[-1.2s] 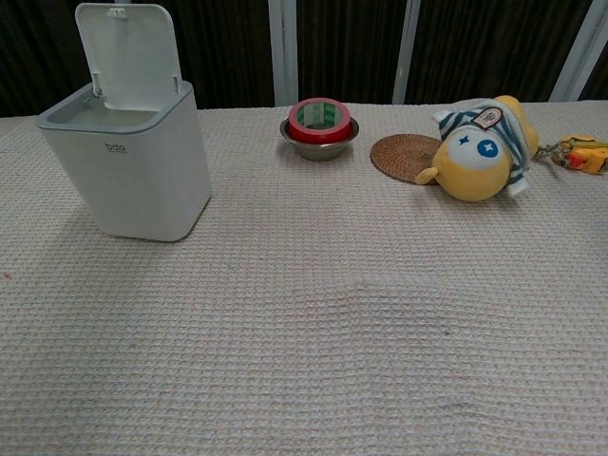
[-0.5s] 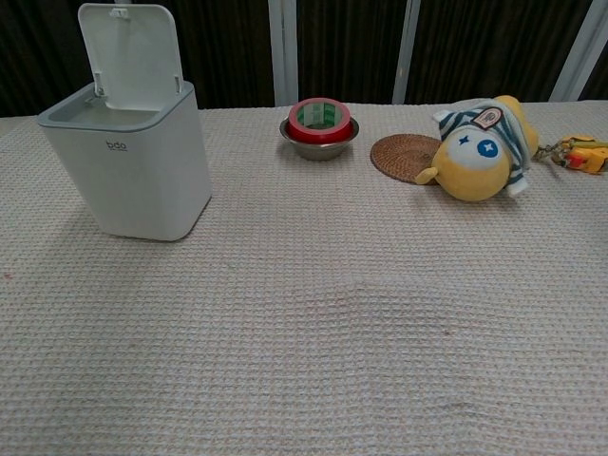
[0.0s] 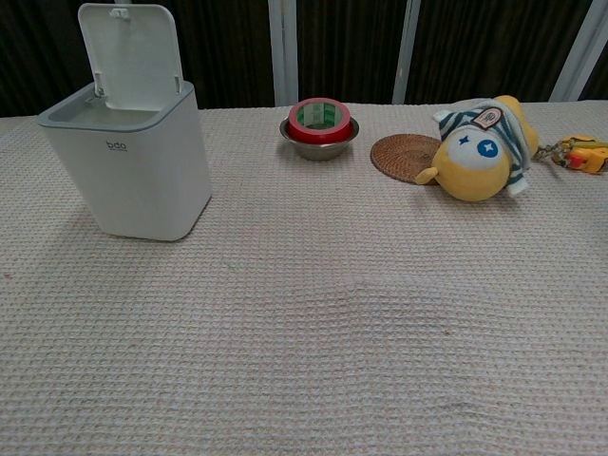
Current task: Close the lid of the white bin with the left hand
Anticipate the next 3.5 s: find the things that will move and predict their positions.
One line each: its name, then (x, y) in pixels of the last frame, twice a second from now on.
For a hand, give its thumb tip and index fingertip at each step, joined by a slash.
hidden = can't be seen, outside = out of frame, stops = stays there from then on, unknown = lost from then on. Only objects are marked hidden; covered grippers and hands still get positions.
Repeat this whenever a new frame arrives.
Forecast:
white bin lid: (132, 57) (132, 57) (132, 57) (129, 57) (120, 66) (114, 89) (119, 101) (120, 103)
left robot hand: outside outside outside (83, 12)/(114, 22) (62, 26)/(102, 40) (48, 62)/(100, 82) (56, 90)/(106, 108) (59, 65)/(111, 81)

